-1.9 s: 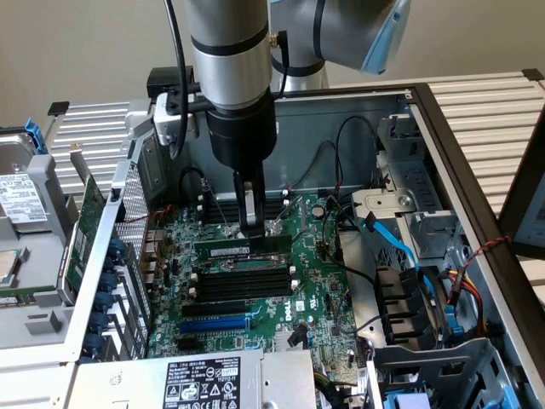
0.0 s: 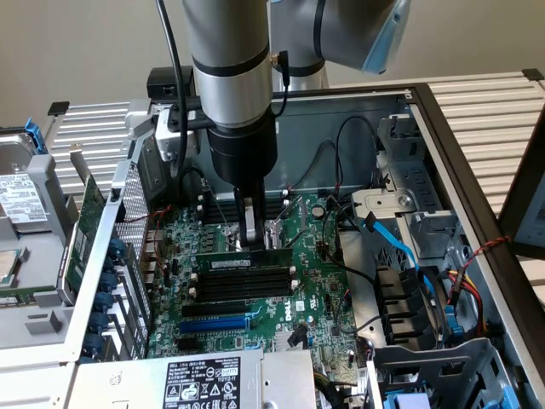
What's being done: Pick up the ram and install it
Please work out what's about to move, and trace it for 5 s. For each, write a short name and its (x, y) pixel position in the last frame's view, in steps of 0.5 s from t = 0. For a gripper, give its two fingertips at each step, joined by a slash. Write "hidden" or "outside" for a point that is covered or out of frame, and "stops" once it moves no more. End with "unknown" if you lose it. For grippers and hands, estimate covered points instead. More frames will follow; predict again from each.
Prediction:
green RAM stick: (244, 261) (244, 266) (244, 267) (244, 268) (244, 268) (243, 270) (243, 271) (243, 273) stops
black robot gripper: (257, 260)/(256, 255) (257, 265)/(256, 260) (257, 266)/(256, 261) (256, 267)/(255, 262) (255, 267)/(255, 262) (255, 269)/(254, 264) (255, 270)/(254, 265) stops

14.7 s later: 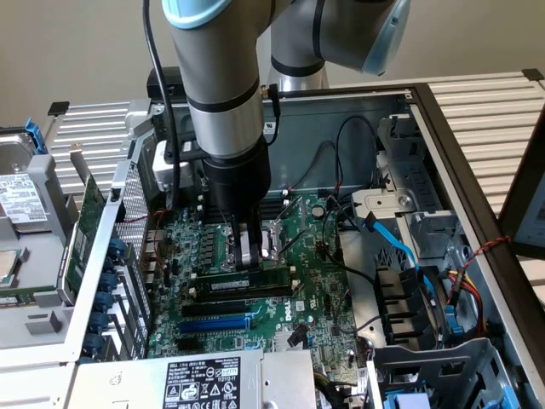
black robot gripper: (254, 281)/(253, 276) (253, 281)/(253, 276) (253, 281)/(252, 276) (253, 281)/(252, 276) (253, 282)/(252, 277) (253, 282)/(252, 277) (253, 282)/(252, 277) (252, 283)/(252, 275) (252, 284)/(251, 273) (250, 281)/(249, 270) (247, 278)/(247, 267)

